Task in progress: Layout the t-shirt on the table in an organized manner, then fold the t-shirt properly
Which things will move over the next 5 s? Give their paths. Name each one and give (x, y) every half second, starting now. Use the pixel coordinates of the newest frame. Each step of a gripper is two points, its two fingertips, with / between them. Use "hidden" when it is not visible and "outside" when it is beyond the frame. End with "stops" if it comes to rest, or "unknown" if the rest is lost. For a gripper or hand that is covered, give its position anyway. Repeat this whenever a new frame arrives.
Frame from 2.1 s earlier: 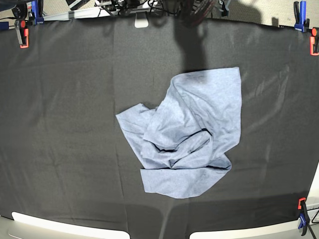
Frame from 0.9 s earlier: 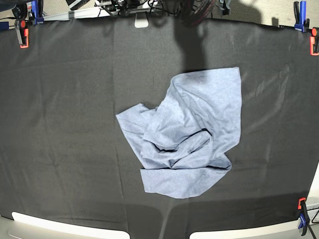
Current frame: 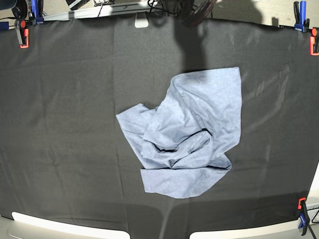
blue t-shirt: (187, 132) (187, 132) (187, 132) (187, 132) (187, 132) (187, 132) (187, 132) (181, 132) (171, 130) (164, 128) (165, 126)
robot's left gripper: outside (263, 1)/(257, 0) (268, 30)/(261, 29) (271, 65)/(264, 64) (272, 85)/(263, 83) (272, 85)/(263, 84) (271, 84)/(262, 82) (271, 82)/(262, 80) (266, 83)/(257, 82) (258, 83)/(249, 81) (225, 73)/(217, 71)
robot's right gripper: outside outside (124, 9)/(112, 15) (121, 65)/(109, 71) (127, 123)/(108, 130) (160, 149)/(147, 163) (169, 158)/(165, 167) (114, 179)/(114, 179) (62, 157)/(61, 157) (58, 108)/(58, 108) (59, 92)/(59, 92)

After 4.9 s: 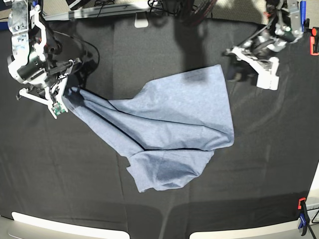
blue t-shirt: (165, 126) (165, 126) (165, 126) (165, 126) (165, 126) (166, 126) (182, 125) (206, 124) (212, 119) (212, 117) (212, 116)
robot's left gripper: (236, 78)/(229, 76) (218, 68)/(215, 68) (232, 76)/(222, 74) (234, 80)/(225, 80) (229, 78)/(219, 78) (203, 62)/(203, 62) (262, 96)/(261, 96) (299, 119)/(298, 119) (308, 128)/(300, 128) (308, 127)/(298, 127) (295, 125)/(285, 125)
robot's right gripper: (59, 93)/(59, 93) (59, 92)/(59, 92) (59, 92)/(59, 92) (59, 92)/(59, 92) (59, 92)/(59, 92) (68, 91)/(68, 91) (127, 71)/(127, 72) (222, 54)/(222, 55) (265, 45)/(256, 61) (220, 88)/(211, 104) (151, 126)/(142, 139)

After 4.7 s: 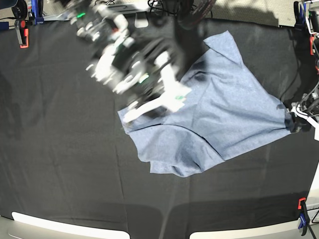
blue t-shirt: (212, 116) (212, 116) (212, 116) (212, 116) (212, 116) (212, 116) (212, 116) (210, 118) (207, 123) (207, 132) (204, 129)
robot's left gripper: (302, 128)/(292, 129) (290, 123)/(280, 124) (290, 124)/(280, 124) (290, 123)/(280, 124) (289, 120)/(279, 120) (289, 120)/(279, 121) (289, 120)/(279, 121) (289, 120)/(279, 121) (289, 120)/(279, 121) (289, 114)/(278, 114) (287, 110)/(277, 110)
robot's right gripper: (183, 104)/(174, 119) (153, 133)/(145, 147) (152, 131)/(151, 135) (161, 195)/(161, 196) (172, 190)/(172, 190) (145, 134)/(140, 143) (149, 128)/(144, 138) (157, 166)/(156, 167) (159, 221)/(158, 221) outside (111, 219)/(111, 219)

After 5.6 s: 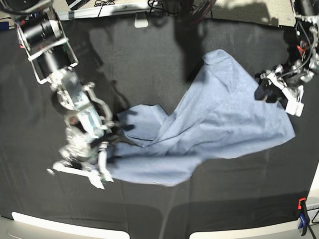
blue t-shirt: (202, 126) (200, 125) (207, 122) (219, 119) stops
robot's left gripper: (266, 100)/(257, 98) (263, 91)/(254, 90) (280, 99)/(280, 99) (288, 101)/(284, 101) stops
robot's right gripper: (80, 168)/(80, 169) (69, 163)/(68, 163) (50, 141)/(50, 141) (84, 118)/(77, 120) (138, 132)/(128, 141) (134, 155)/(134, 155) (152, 140)/(143, 152) (162, 132)/(157, 140) (170, 134)/(164, 143) (168, 125)/(163, 134) (167, 127)/(165, 133)

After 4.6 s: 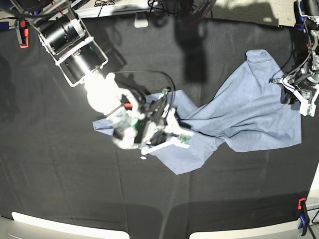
blue t-shirt: (219, 119) (219, 119) (215, 123) (207, 130) (205, 132) (204, 133) (203, 133) (213, 150) (215, 177) (212, 176) (209, 173)
robot's left gripper: (288, 101)/(284, 101) (288, 101)/(284, 101) (288, 101)/(284, 101) (287, 101)/(283, 101) (297, 124)/(288, 123) (305, 143)/(297, 146) (300, 137)/(292, 141) (286, 156)/(286, 156) outside (313, 162)/(313, 162) (297, 125)/(297, 125)
robot's right gripper: (169, 123)/(165, 133) (166, 128)/(165, 132) (146, 196)/(145, 197) (137, 217)/(136, 218) (130, 215)/(130, 215) (126, 209)/(125, 210) (127, 206)/(126, 206) (125, 220)/(124, 220) outside (100, 207)/(99, 207) (100, 147)/(89, 151)

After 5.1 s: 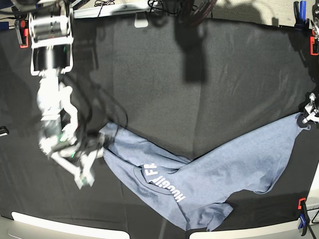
blue t-shirt: (208, 172) (208, 172) (208, 172) (208, 171) (208, 170) (201, 162) (187, 141) (184, 137) stops
robot's left gripper: (298, 125)/(298, 125) (298, 125)/(298, 125) (298, 125)/(298, 125) (298, 125)/(298, 125) (297, 123)/(297, 123) (297, 123)/(297, 123) (297, 122)/(297, 123) (297, 123)/(297, 123) (297, 123)/(297, 123) (297, 118)/(297, 119) (297, 119)/(297, 119)
robot's right gripper: (96, 150)/(83, 153) (115, 189)/(102, 191) (149, 198)/(136, 202) (135, 169)/(124, 175) (113, 178)/(112, 179) (82, 158)/(81, 159) (60, 101)/(59, 101) (90, 138)/(76, 140) (134, 172)/(121, 176) (136, 167)/(124, 171) (124, 169)/(124, 169)

